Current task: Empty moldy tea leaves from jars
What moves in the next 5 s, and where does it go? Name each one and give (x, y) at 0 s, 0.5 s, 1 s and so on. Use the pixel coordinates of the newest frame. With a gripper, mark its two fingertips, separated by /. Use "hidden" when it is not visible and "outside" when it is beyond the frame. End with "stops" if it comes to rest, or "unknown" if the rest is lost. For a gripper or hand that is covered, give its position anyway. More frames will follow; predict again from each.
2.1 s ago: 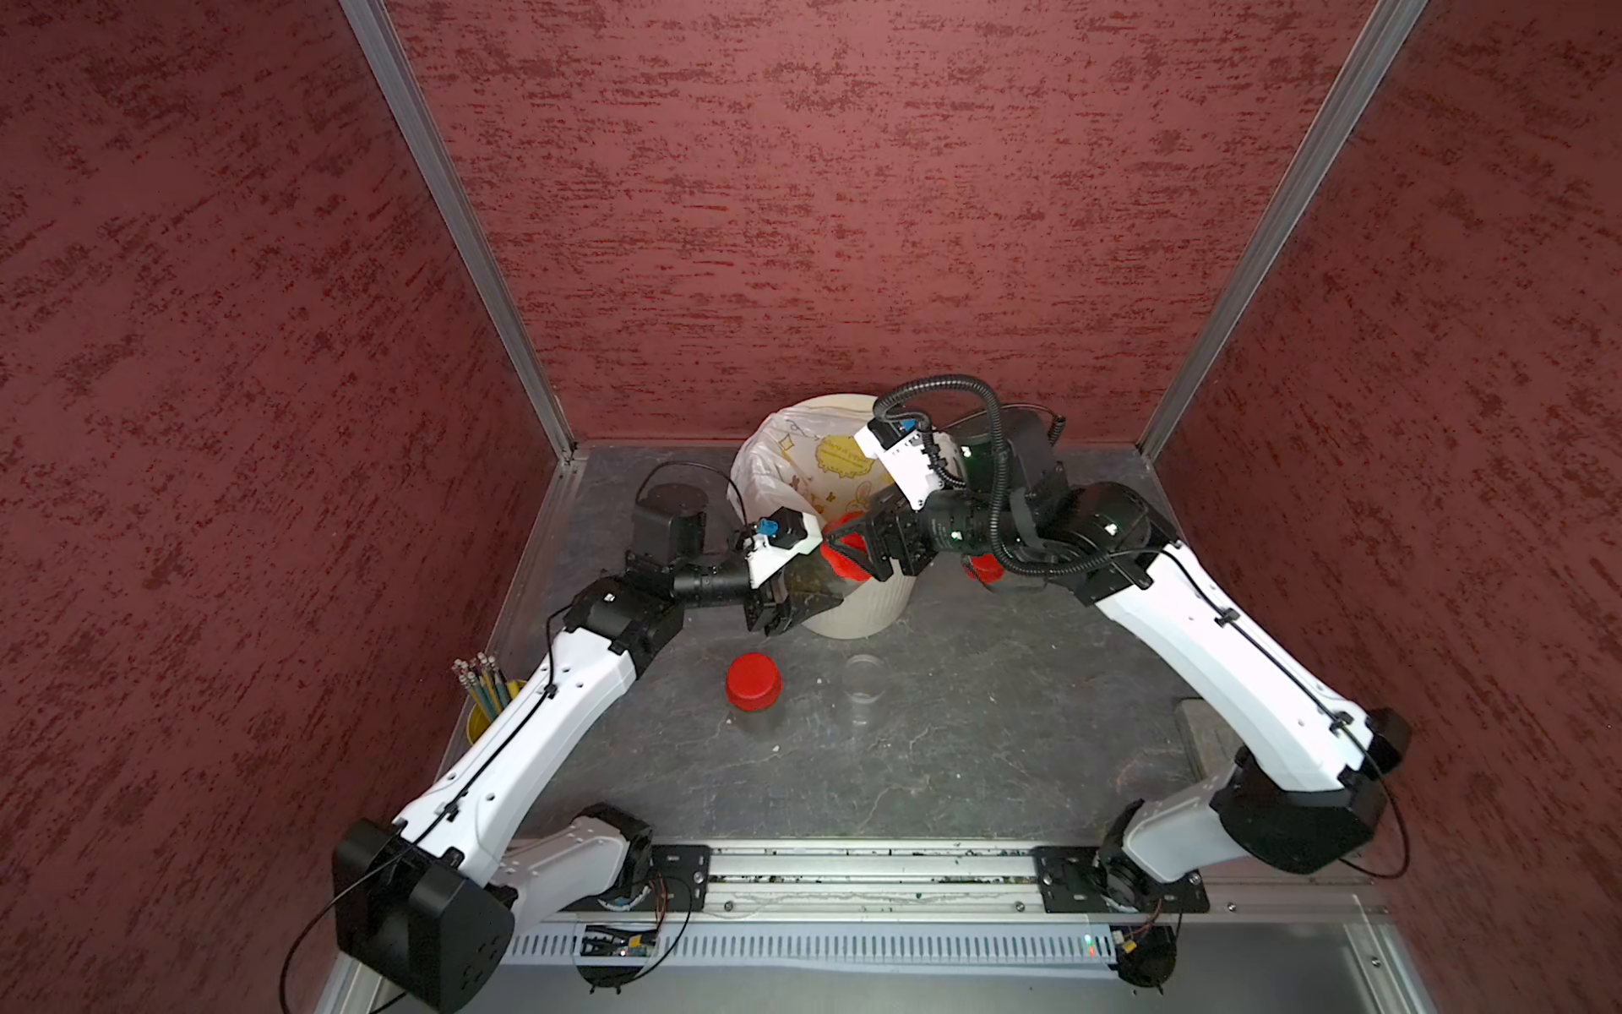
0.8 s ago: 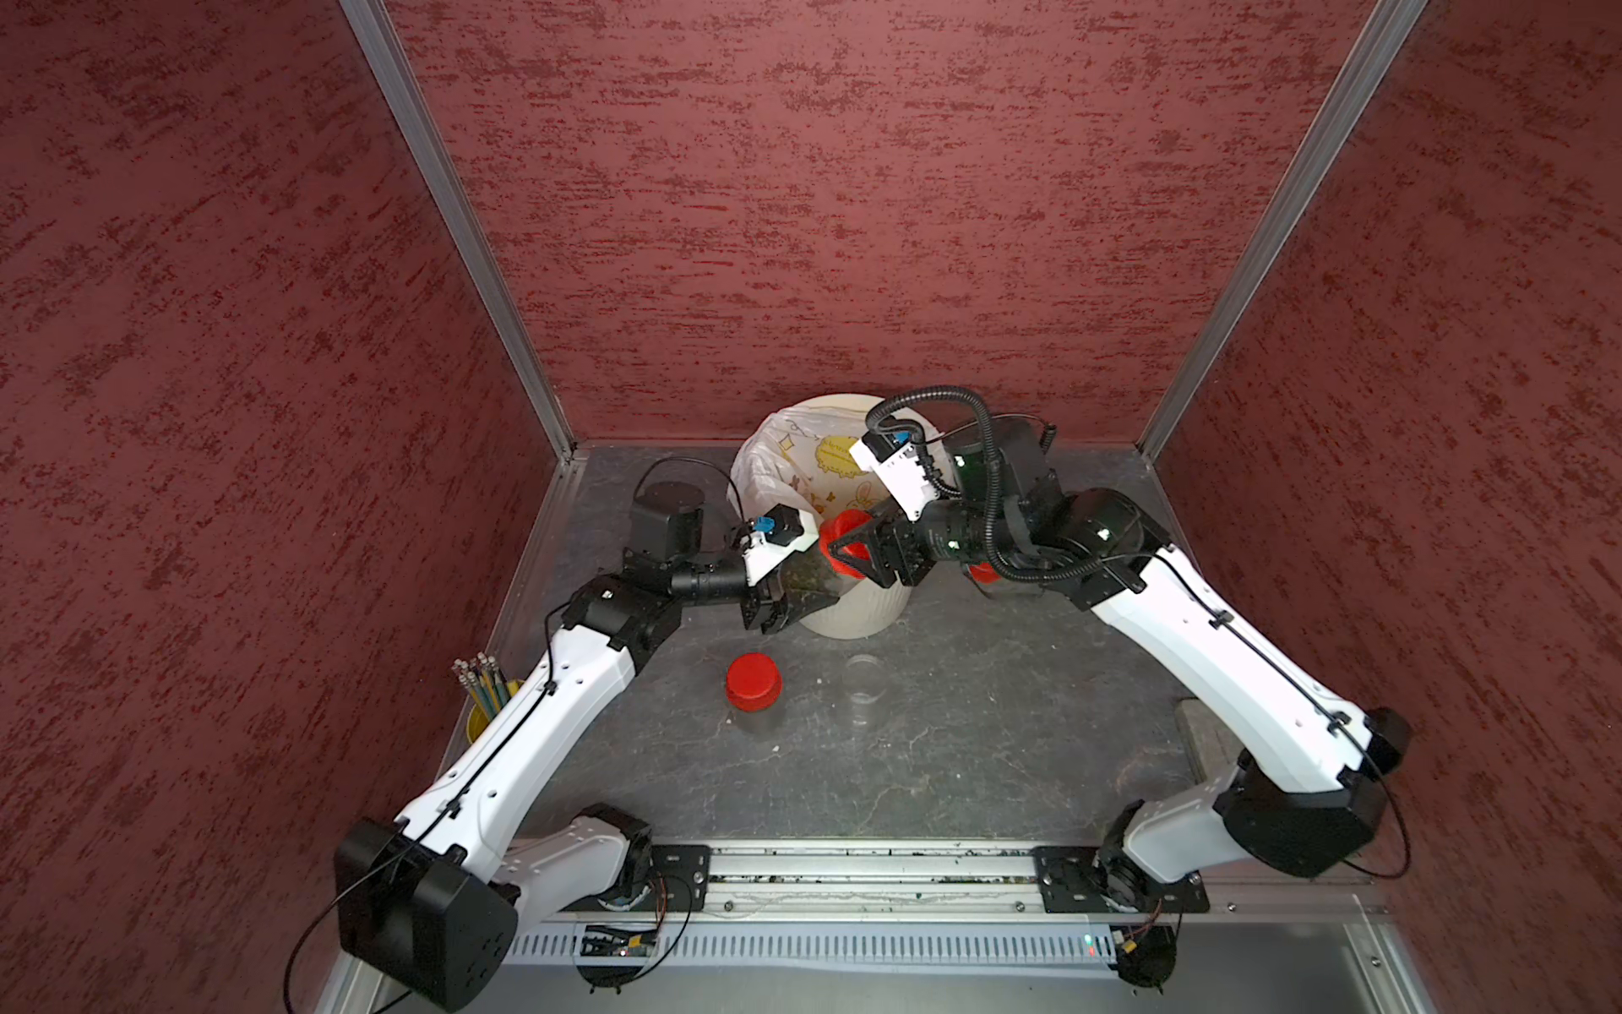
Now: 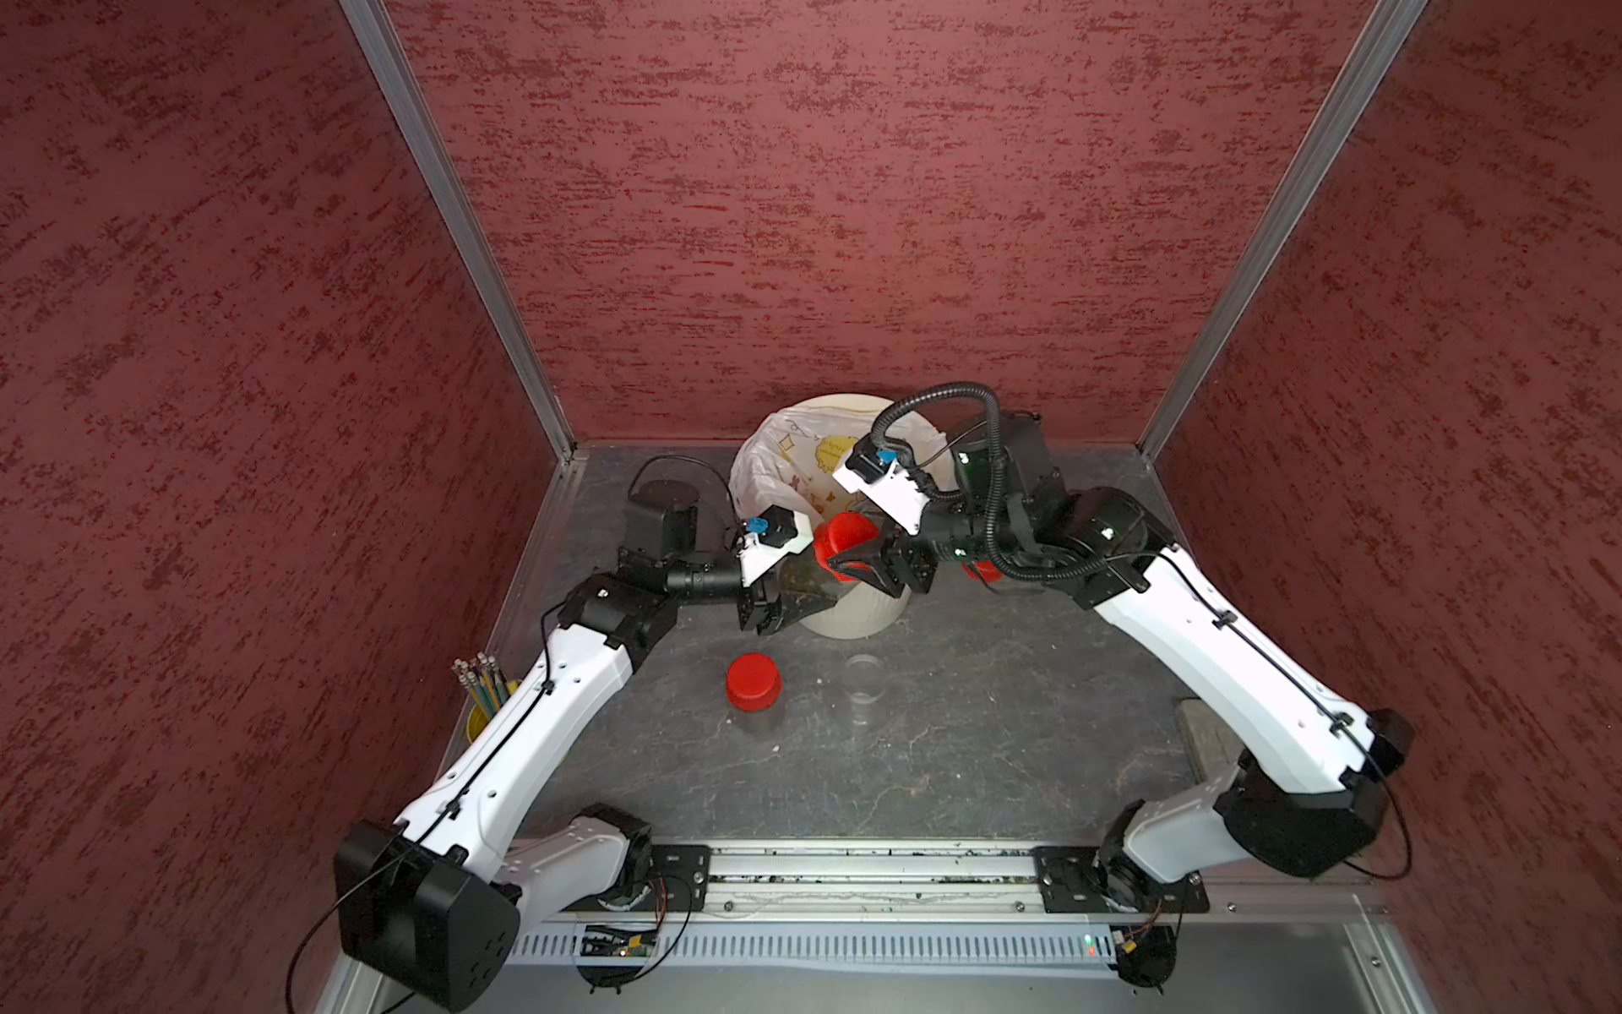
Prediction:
robot's right gripper: (831, 562)/(851, 516) (822, 566)/(845, 490) (830, 536)/(875, 491) (834, 556)/(883, 515) (821, 556)/(866, 520) (824, 552)/(862, 520) (824, 556)/(855, 521) (828, 567)/(847, 520) (827, 577)/(845, 512) (837, 555)/(878, 493) (830, 561)/(880, 517)

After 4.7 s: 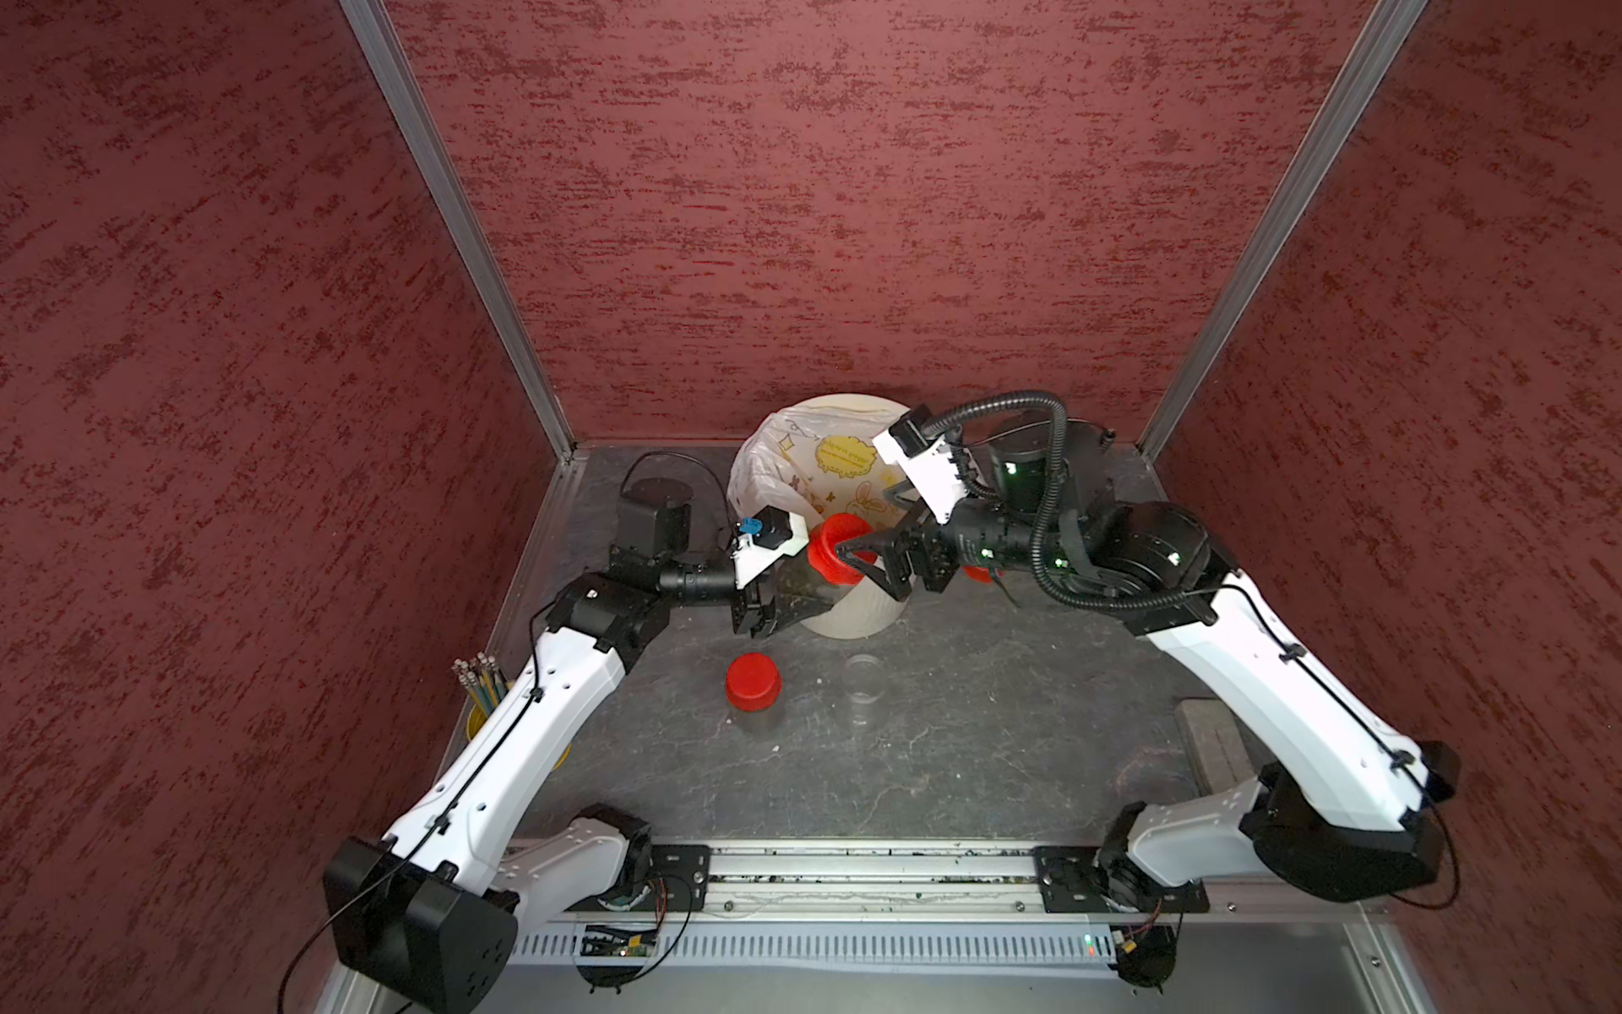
robot's right gripper: (837, 551)/(883, 500) (829, 561)/(880, 519) (816, 563)/(863, 526) (816, 557)/(853, 527) (817, 565)/(847, 526) (819, 580)/(836, 526) (812, 570)/(857, 511) (816, 565)/(867, 522) (819, 560)/(865, 523) (818, 562)/(856, 528) (828, 572)/(850, 522)

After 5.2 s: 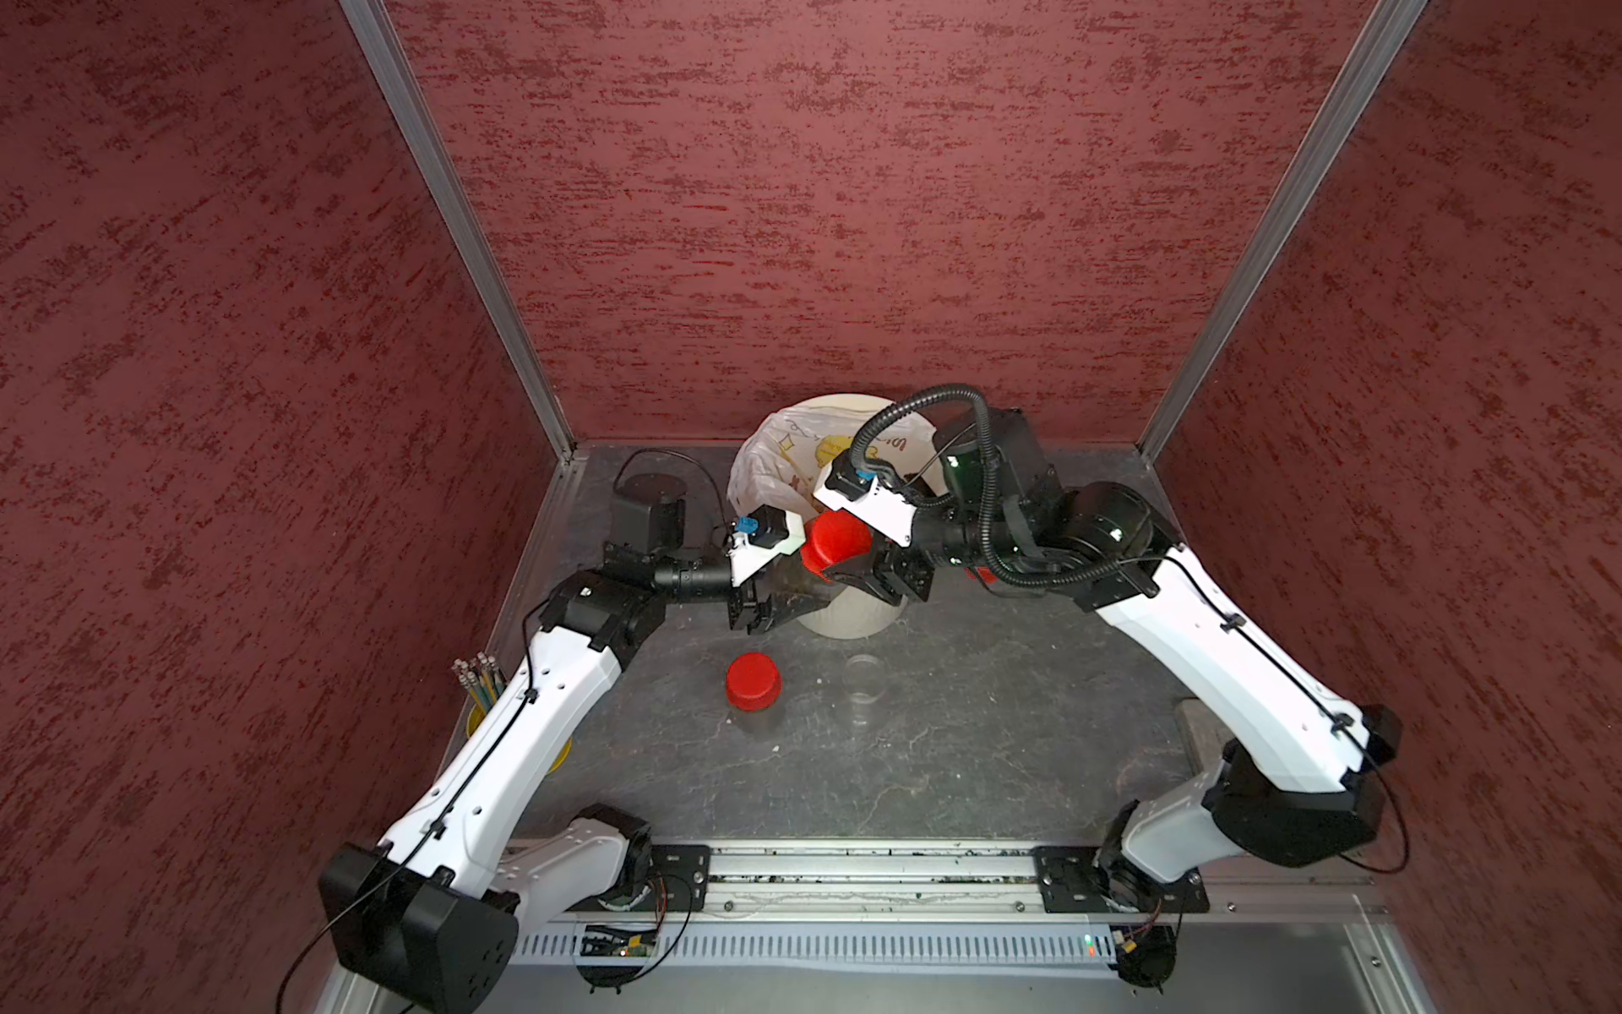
robot's right gripper: (827, 570)/(844, 516) (823, 570)/(855, 494) (828, 550)/(881, 494) (807, 567)/(860, 517) (812, 562)/(855, 521) (813, 565)/(847, 525) (821, 578)/(843, 525) (827, 586)/(839, 521) (825, 580)/(860, 503) (811, 573)/(861, 517) (813, 565)/(860, 524)

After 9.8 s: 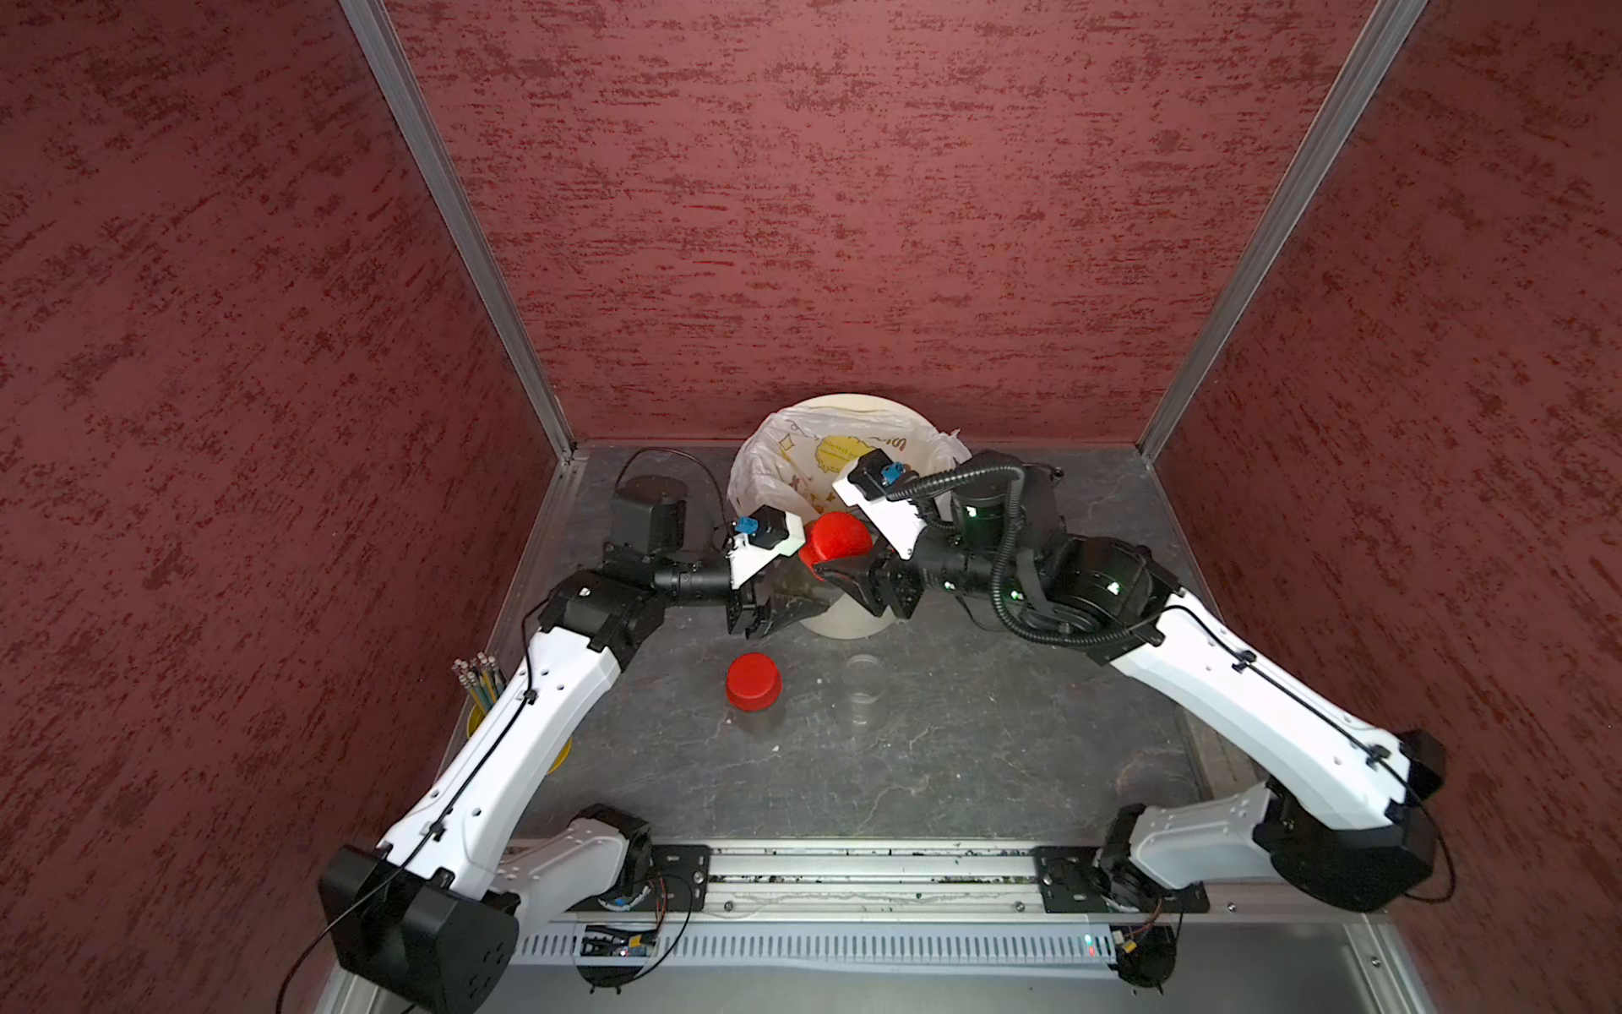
red jar lid: (836, 542) (841, 545) (839, 546) (836, 548) (836, 545) (836, 542) (841, 540) (858, 530) (928, 494) (988, 568) (1006, 596)
robot's right gripper: (818, 564)/(848, 520) (834, 572)/(845, 516) (834, 576)/(853, 494) (832, 559)/(877, 494) (817, 563)/(860, 516) (818, 564)/(850, 524) (834, 570)/(852, 517) (840, 567)/(851, 509) (909, 520)/(944, 475) (967, 584)/(1010, 570) (988, 596)/(1028, 599)

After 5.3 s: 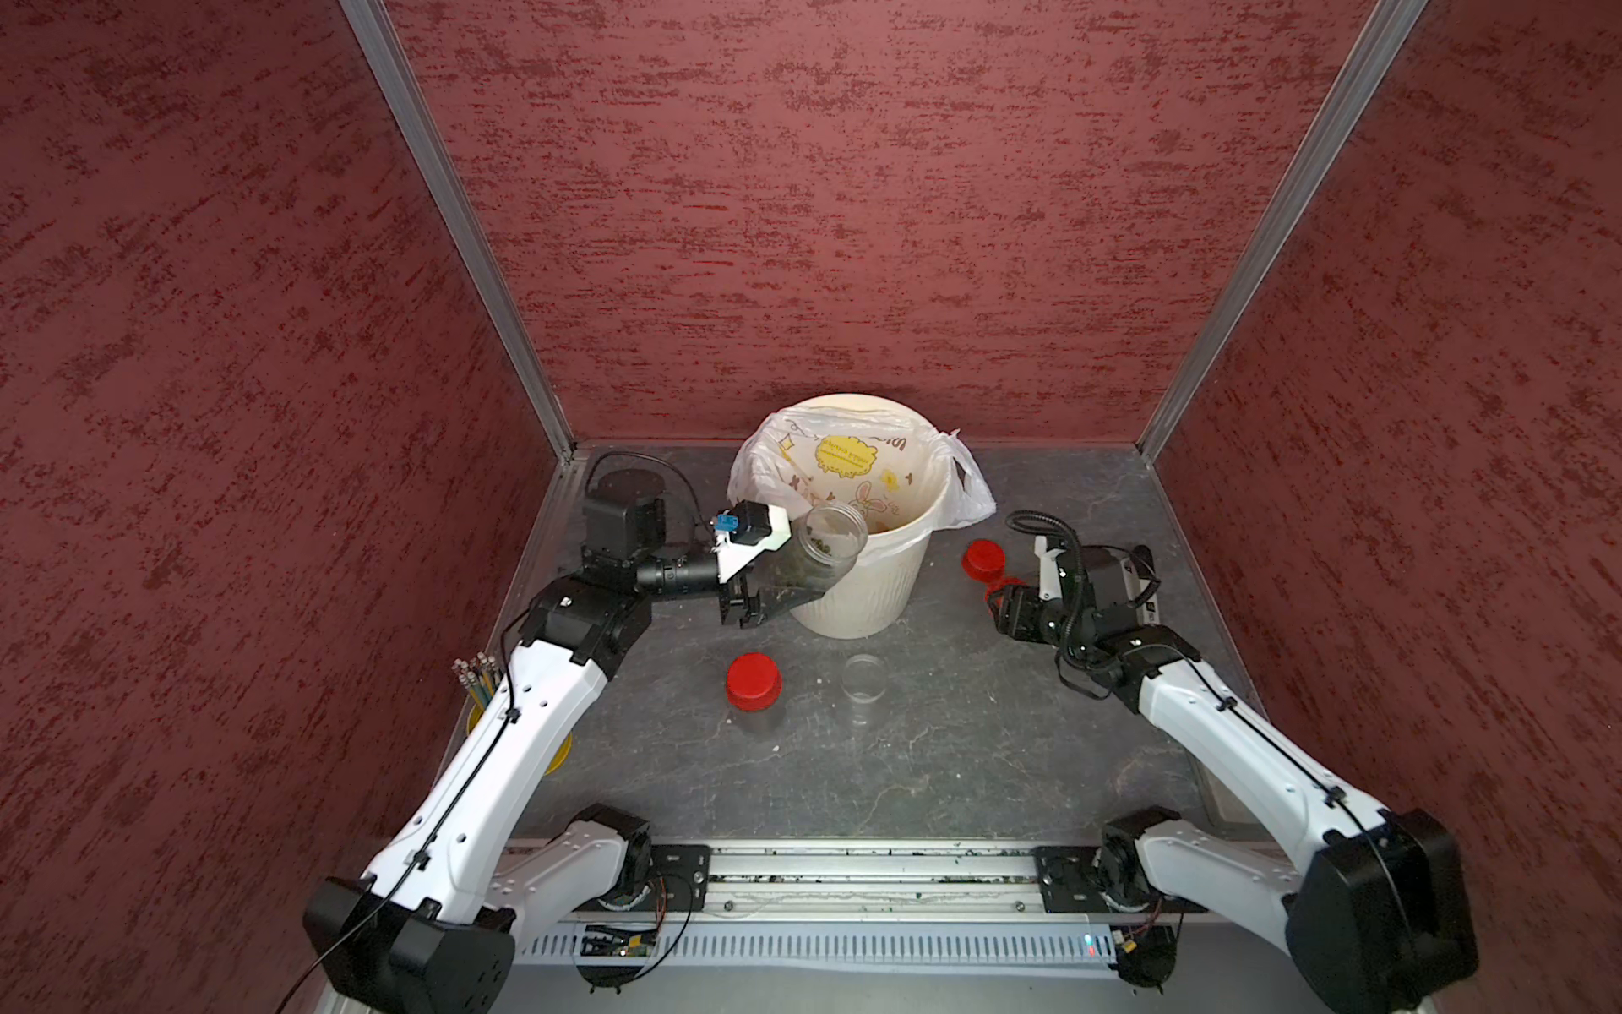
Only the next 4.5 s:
clear jar of tea leaves: (811, 553) (811, 553) (810, 551) (806, 542) (797, 520) (784, 491) (795, 471) (816, 455) (836, 457) (845, 469)
red jar lid: (1009, 601) (998, 606) (991, 612) stops
robot's left gripper: (810, 532)/(821, 590) (810, 532)/(821, 589) (809, 530)/(821, 587) (804, 519)/(818, 577) (794, 501)/(813, 558) (774, 456)/(799, 509) (771, 420)/(788, 476) (781, 388)/(775, 438) (811, 408)/(794, 453) (810, 410)/(791, 456)
robot's right gripper: (989, 598)/(1027, 605) (981, 606)/(1017, 614) (972, 617)/(1007, 626) (970, 614)/(1007, 623) (968, 609)/(1019, 622) (978, 580)/(1032, 592) (1002, 542)/(1058, 555) (1004, 535)/(1060, 547) stops

